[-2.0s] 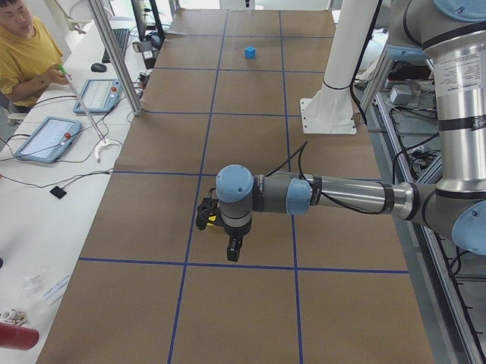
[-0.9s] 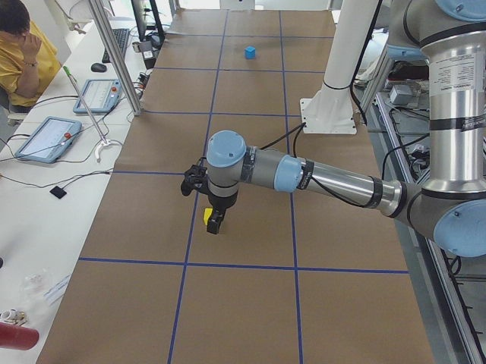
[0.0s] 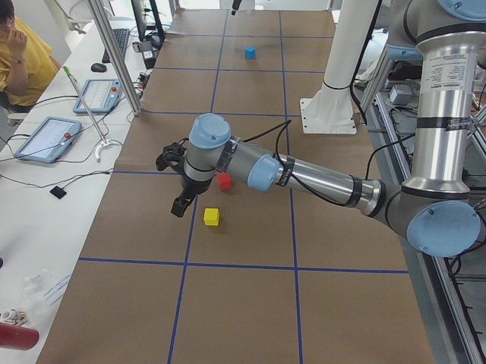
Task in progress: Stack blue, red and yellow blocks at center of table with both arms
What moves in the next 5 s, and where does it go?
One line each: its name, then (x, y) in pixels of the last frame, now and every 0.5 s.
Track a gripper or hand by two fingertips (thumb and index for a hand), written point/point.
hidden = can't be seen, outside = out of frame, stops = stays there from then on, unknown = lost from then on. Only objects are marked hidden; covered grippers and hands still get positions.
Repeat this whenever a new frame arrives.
blue block: (250, 53) (250, 53) (250, 53) (250, 53) (250, 53) (246, 60) (235, 79) (225, 98) (224, 107) stops
person's hand: (7, 35)/(11, 28) (27, 59)/(31, 58) (45, 81)/(50, 84) stops
robot's right gripper: (233, 19)/(236, 14) (240, 40)/(246, 34) (244, 50)/(251, 44) (246, 56)/(253, 50) (247, 56)/(251, 53) (240, 60)/(242, 55) (224, 79)/(225, 74) (219, 103)/(219, 97) (224, 114)/(224, 108) (225, 115)/(226, 108) (223, 113)/(224, 102)

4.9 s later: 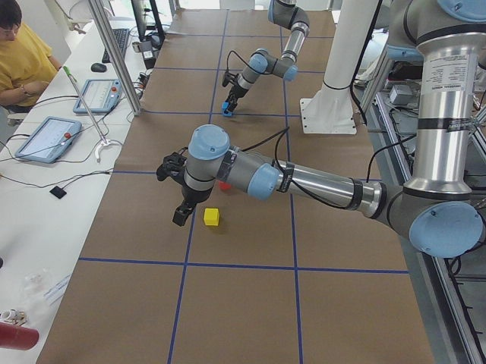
red block: (224, 181) (224, 181) (224, 181) (224, 181) (224, 181) (224, 181) (223, 166) (221, 149) (220, 131) (218, 107) (222, 100)
robot's left gripper: (181, 222)/(198, 201) (178, 217)/(195, 196) (182, 197)/(195, 177) (199, 187)/(203, 167) (221, 184)/(221, 166) (224, 185)/(224, 169) (222, 189)/(223, 174) (223, 177)/(224, 168) (216, 136)/(218, 129) (213, 110)/(216, 103) (223, 102)/(225, 95)
robot's right gripper: (224, 114)/(225, 104) (211, 93)/(213, 82) (193, 47)/(193, 38) (202, 16)/(198, 9) (218, 3)/outside (221, 2)/outside (221, 2)/outside (221, 2)/outside (223, 3)/outside (228, 5)/outside (232, 6)/outside

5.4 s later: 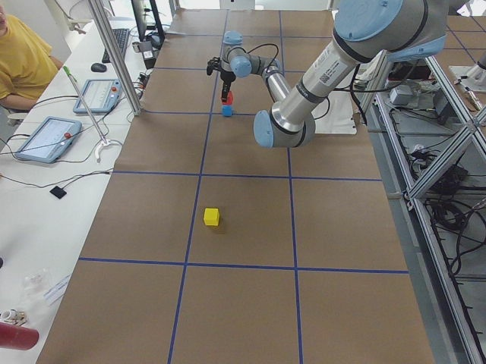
robot's left gripper: (224, 104)/(226, 98) (224, 104)/(226, 98) (223, 104)/(225, 98) (224, 105)/(225, 99) (224, 105)/(225, 99) (224, 105)/(225, 99) (223, 105)/(225, 96) (213, 102)/(217, 91) (183, 137)/(194, 123) (178, 197)/(192, 180) (192, 223)/(199, 202)

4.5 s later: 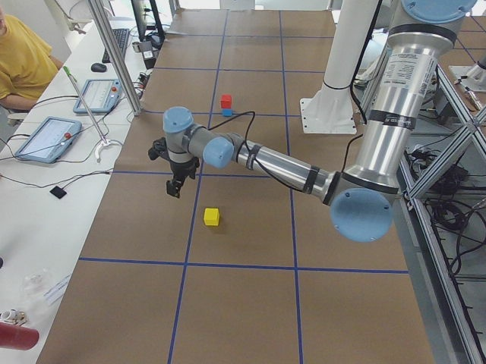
yellow block: (211, 217) (211, 217) (211, 217) (211, 217) (211, 217) (206, 195) (202, 162) (207, 127) (213, 93) (223, 89) (225, 90)
robot's left gripper: (177, 194)/(191, 177) (192, 223)/(198, 202) (202, 221)/(207, 202) (207, 222)/(212, 203) (209, 224)/(214, 208) (207, 212)/(211, 202) (194, 159)/(198, 151) (198, 116)/(202, 109) (212, 92)/(214, 86) (224, 91)/(225, 85) (225, 92)/(226, 87)

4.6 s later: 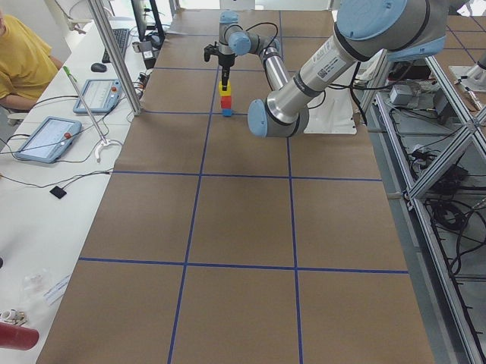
robot's left gripper: (224, 91)/(225, 86) (224, 93)/(225, 87) (223, 96)/(224, 90) (223, 96)/(225, 90) (224, 96)/(225, 90) (225, 97)/(226, 90) (226, 96)/(227, 90) (226, 96)/(227, 90) (226, 97)/(228, 88) (223, 92)/(226, 81) (194, 120)/(205, 108)

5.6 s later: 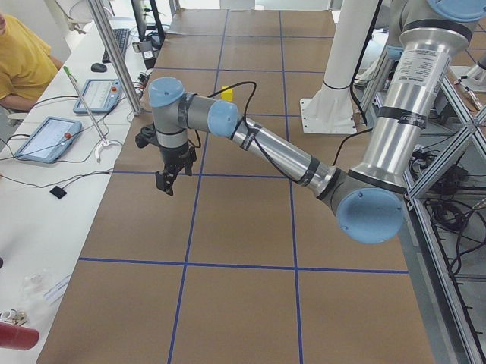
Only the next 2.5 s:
robot's left gripper: (170, 191)/(188, 173) (190, 240)/(205, 217) (211, 251)/(218, 224) (213, 260)/(219, 232) (210, 259)/(216, 232) (213, 261)/(219, 234)

